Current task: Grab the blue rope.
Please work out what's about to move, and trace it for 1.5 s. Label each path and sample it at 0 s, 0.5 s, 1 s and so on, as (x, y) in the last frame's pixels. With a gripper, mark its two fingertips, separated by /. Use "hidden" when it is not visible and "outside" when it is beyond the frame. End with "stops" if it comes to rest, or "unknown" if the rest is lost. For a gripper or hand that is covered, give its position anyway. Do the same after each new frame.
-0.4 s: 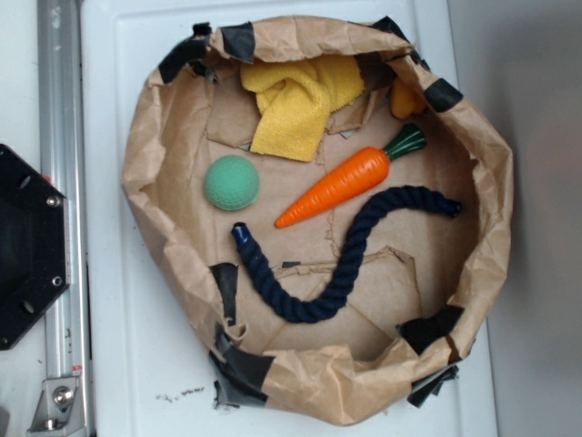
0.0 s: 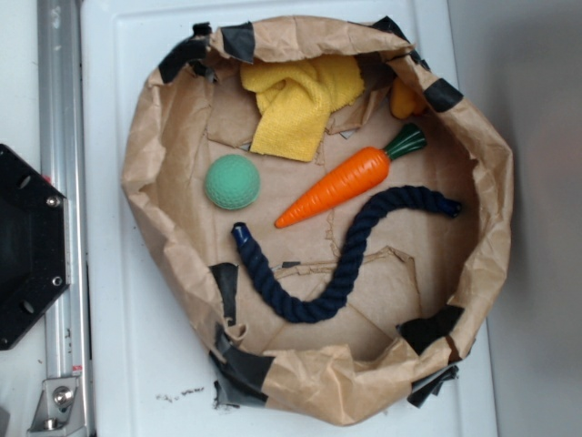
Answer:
black robot gripper: outside (189, 181)/(260, 182) (246, 219)/(312, 226) (302, 258)/(364, 270)

